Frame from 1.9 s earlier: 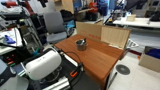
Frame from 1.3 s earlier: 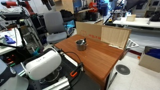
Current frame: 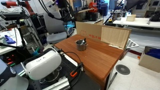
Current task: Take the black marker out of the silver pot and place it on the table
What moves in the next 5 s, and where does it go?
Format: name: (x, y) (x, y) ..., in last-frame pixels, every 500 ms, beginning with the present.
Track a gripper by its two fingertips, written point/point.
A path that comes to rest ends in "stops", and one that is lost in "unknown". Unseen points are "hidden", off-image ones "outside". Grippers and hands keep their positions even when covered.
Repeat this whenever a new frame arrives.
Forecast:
black and white marker: (82, 43) (82, 43) (82, 43) (82, 43) (82, 43) (83, 43) (83, 43) (83, 42) (83, 37) (84, 32) (86, 31)
gripper: (74, 22)/(67, 22) (79, 28)/(72, 27) (81, 34)/(74, 33) (84, 37)/(78, 35) (86, 40)/(80, 38) (86, 41)/(81, 40) (85, 41)/(84, 41) (85, 41)/(84, 40) (86, 35)/(85, 35) (87, 26)/(85, 26) (90, 25)/(89, 25)

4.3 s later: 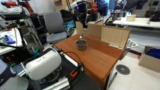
black and white marker: (84, 32) (86, 31) (88, 33) (90, 39) (93, 44) (94, 48) (96, 50) (96, 51) (96, 51) (95, 50) (93, 49)
gripper: (86, 28)/(85, 28) (90, 24)/(88, 24) (91, 30)/(89, 30) (94, 35)/(92, 35) (97, 40)/(95, 40) (99, 45)/(97, 44) (101, 47)/(99, 46) (101, 47)/(99, 46) (104, 46)/(98, 45) (105, 45)/(97, 44) (107, 40)/(99, 39)

